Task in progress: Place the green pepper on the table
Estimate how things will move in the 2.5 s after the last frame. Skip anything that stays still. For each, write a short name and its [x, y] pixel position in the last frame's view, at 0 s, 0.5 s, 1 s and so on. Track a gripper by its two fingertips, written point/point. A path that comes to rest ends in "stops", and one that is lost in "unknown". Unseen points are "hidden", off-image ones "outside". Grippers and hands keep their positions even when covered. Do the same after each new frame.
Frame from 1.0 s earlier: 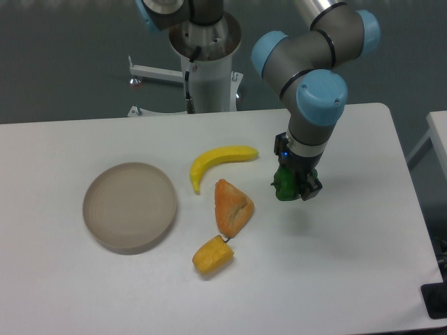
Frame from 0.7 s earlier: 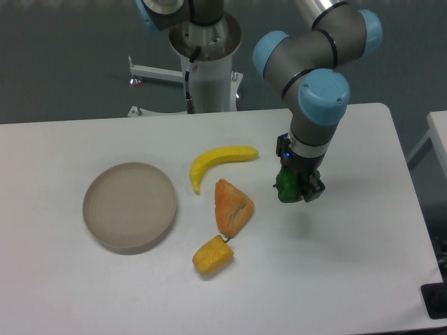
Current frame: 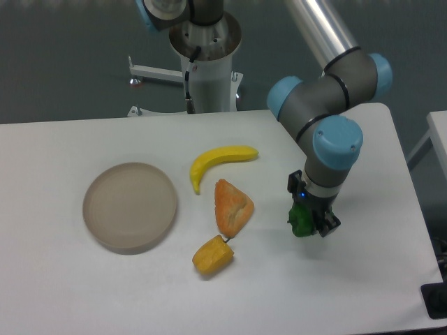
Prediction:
green bell pepper: [309, 219] [306, 242] [301, 247] stops
gripper: [307, 221]/[304, 217] [306, 247]/[301, 241] [309, 259]/[288, 227] [305, 222]/[282, 190] [292, 199]/[273, 165] [292, 198]/[273, 165]

